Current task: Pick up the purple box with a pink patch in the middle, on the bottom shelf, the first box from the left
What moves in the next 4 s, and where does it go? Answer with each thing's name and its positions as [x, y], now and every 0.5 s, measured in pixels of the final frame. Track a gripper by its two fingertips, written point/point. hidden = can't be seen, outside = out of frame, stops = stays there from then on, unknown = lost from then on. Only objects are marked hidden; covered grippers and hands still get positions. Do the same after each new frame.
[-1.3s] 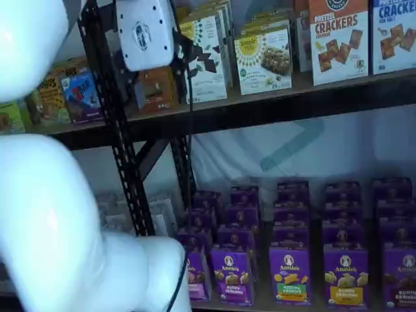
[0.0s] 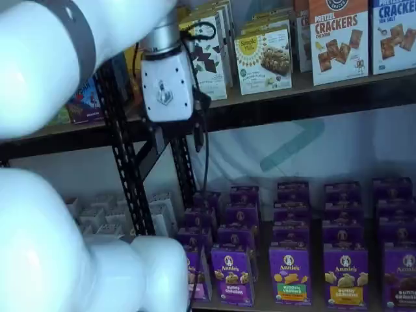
gripper: [162, 148]/[197, 147] [166, 174]/[200, 175] [171, 199]/[203, 201] [176, 226]/[205, 228] [180, 247]/[208, 250] [186, 256]/[213, 257] [187, 253]/[213, 256] [187, 255]/[212, 257] [184, 254]/[207, 255]

